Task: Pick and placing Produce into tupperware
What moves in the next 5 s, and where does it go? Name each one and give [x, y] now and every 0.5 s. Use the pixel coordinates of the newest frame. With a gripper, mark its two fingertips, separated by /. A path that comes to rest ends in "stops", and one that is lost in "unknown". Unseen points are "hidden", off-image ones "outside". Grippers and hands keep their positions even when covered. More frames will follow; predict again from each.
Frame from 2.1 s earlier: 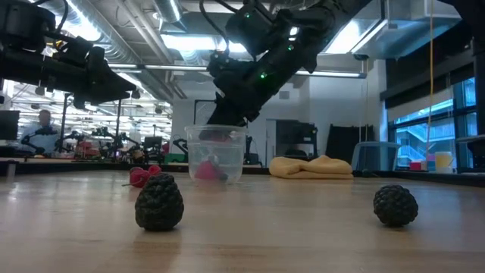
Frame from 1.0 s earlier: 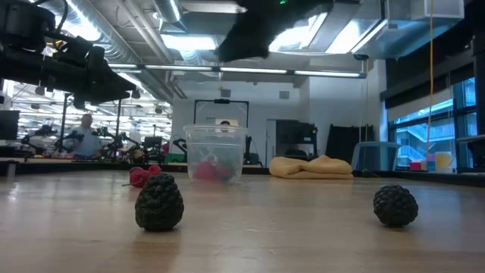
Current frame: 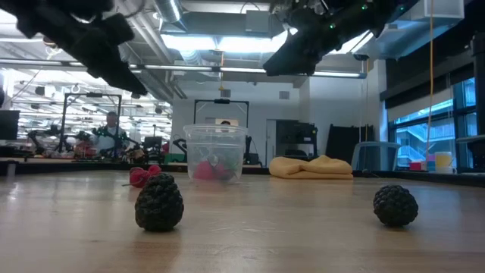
red cherry: [136, 174] [136, 174] [136, 174] [136, 174] [132, 171] [169, 116] [213, 83] [221, 117] [213, 140] [206, 146] [209, 153]
robot's left gripper: [147, 95]/[145, 91] [161, 135]/[159, 133] [164, 163]/[163, 164] [158, 178]/[158, 180] [158, 179]/[158, 179] [195, 117]/[195, 117] [239, 69]/[239, 69] [247, 121]/[247, 121] [238, 137]/[238, 137] [233, 143]/[233, 143] [236, 136]/[238, 133]
robot's right gripper: [264, 68]/[267, 74] [265, 72]/[268, 77] [268, 77]/[270, 81] [269, 78]/[271, 82] [269, 79]/[271, 83] [271, 82]/[273, 86] [272, 82]/[274, 86] [277, 89]/[279, 93] stops

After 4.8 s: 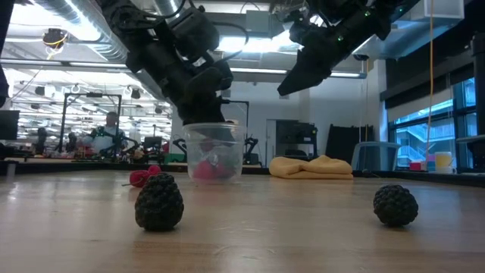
red cherry: [206, 146] [214, 162] stops
red raspberry: [155, 172] [155, 172] [155, 172] [155, 172] [155, 172] [154, 172] [153, 172] [157, 155] [176, 112] [208, 72] [216, 96]
robot's left gripper: [233, 142]/[234, 142] [221, 110]/[224, 104] [165, 83]/[170, 79] [144, 124]/[152, 121] [152, 159]/[164, 158] [148, 174]/[160, 175] [151, 175]/[159, 176] [151, 174]/[156, 174] [169, 115]/[173, 107] [222, 61]/[223, 53] [220, 110]/[222, 104]
robot's right gripper: [278, 91]/[279, 94] [278, 91]/[279, 94] [274, 85]/[276, 89] [270, 80]/[272, 84] stops

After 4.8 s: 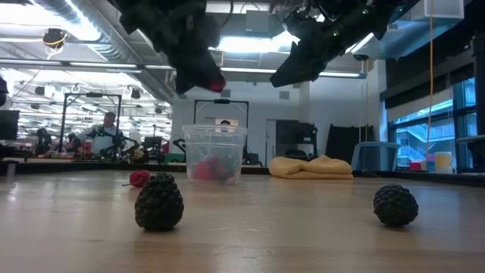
red cherry: [214, 162] [212, 162] [209, 162] [206, 162] [205, 162] [204, 162] [204, 162] [205, 160] [208, 158] [207, 157] [221, 161]
red raspberry: [217, 86] [214, 111] [211, 136] [207, 159] [203, 172] [203, 173] [203, 174] [205, 173] [208, 172] [206, 172] [217, 174]
red cherry with stem: [140, 179] [140, 179] [140, 179] [140, 179] [140, 179] [140, 179] [140, 179] [141, 179] [142, 179] [141, 178] [148, 153]
robot's left gripper: [221, 89]/[222, 83] [217, 133]/[219, 128] [214, 144]/[217, 140] [214, 144]/[217, 139] [218, 109]/[223, 94] [187, 65]/[175, 46] [168, 109]/[146, 107] [158, 162]/[134, 164] [155, 178]/[136, 180] [151, 178]/[138, 179] [158, 152]/[147, 152]

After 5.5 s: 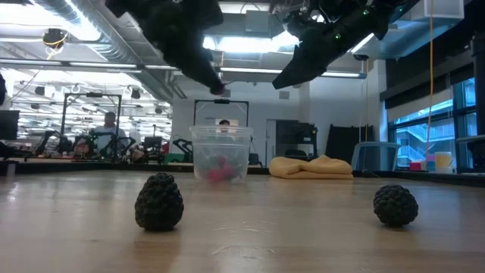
red cherry with stem: [217, 89] [221, 119] [224, 149] [226, 168] stops
robot's left gripper: [224, 89]/[222, 86] [222, 126]/[223, 124] [223, 125]/[224, 123] [222, 125]/[225, 122] [196, 99]/[196, 89] [117, 78]/[104, 62] [105, 75]/[90, 57] [89, 86]/[64, 56] [76, 86]/[39, 55] outside outside

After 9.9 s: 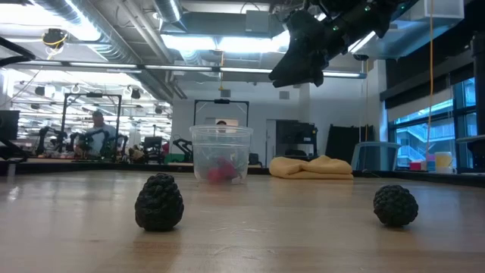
bright red berry: hidden hidden hidden hidden [215, 119] [217, 134] [231, 159] stops
robot's left gripper: outside outside [107, 139]/[99, 133] [216, 93]/[218, 85] [219, 121]/[223, 115] [222, 136]/[226, 131] [230, 126]/[235, 120] [233, 76]/[233, 61] [190, 46]/[178, 32] [70, 43]/[23, 29] outside
robot's right gripper: [270, 78]/[273, 85] [269, 78]/[273, 85] [269, 77]/[273, 84] [269, 77]/[273, 84] [269, 77]/[273, 84] [269, 77]/[273, 84] [268, 75]/[271, 82] [267, 74]/[271, 81] [265, 71]/[269, 78] [263, 66]/[267, 75] [263, 66]/[267, 76]

